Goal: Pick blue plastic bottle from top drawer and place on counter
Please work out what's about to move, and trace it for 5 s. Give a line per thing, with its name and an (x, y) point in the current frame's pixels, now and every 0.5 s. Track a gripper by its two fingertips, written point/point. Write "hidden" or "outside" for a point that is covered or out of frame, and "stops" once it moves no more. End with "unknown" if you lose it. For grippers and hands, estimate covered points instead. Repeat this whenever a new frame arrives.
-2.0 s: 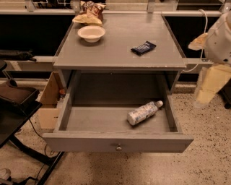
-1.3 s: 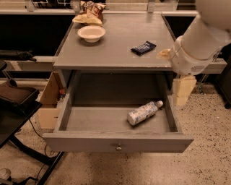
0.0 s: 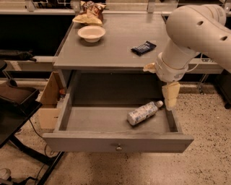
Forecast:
clear plastic bottle with blue label: (144, 113) (144, 113) (144, 113) (144, 113) (144, 113) (144, 113) (144, 113) (144, 112) (144, 112) (145, 112) (151, 107)
robot gripper with yellow fingers: (144, 69)/(169, 108) (138, 79)/(165, 113) (133, 84)/(160, 114) (131, 87)/(157, 115) (133, 92)/(159, 120) (136, 99)/(157, 122) (138, 104)/(152, 120) (140, 106)/(149, 118) (140, 106)/(149, 118) (141, 106)/(150, 118) (145, 102)/(156, 113)

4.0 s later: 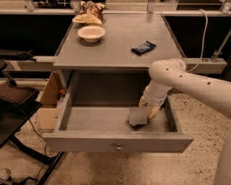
clear plastic bottle with blue label: (144, 112) (145, 112) (151, 107) (159, 100) (167, 92) (174, 72) (173, 69) (169, 63) (157, 49) (141, 34) (123, 22)
robot gripper with yellow fingers: (140, 106)/(149, 118) (141, 106)/(150, 118) (145, 102)/(156, 113) (151, 95)/(165, 105) (157, 89)/(173, 98) (162, 71)/(182, 76) (161, 69)/(180, 73) (157, 64)/(177, 66) (147, 51)/(166, 49) (132, 39)/(149, 34) (115, 27)/(132, 22)

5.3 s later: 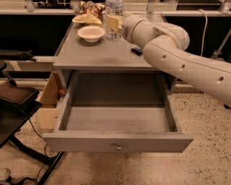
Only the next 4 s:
clear plastic bottle with blue label: (114, 16) (114, 17) (112, 20) (114, 27) (114, 31) (115, 31) (115, 31) (114, 31) (113, 31)
robot gripper with yellow fingers: (106, 20)/(122, 15) (106, 20)/(122, 15) (105, 24)/(121, 18) (108, 32)/(122, 26) (109, 36)/(122, 30) (109, 36)/(122, 30) (109, 36)/(123, 30) (104, 40)/(128, 29) (98, 44)/(134, 29)

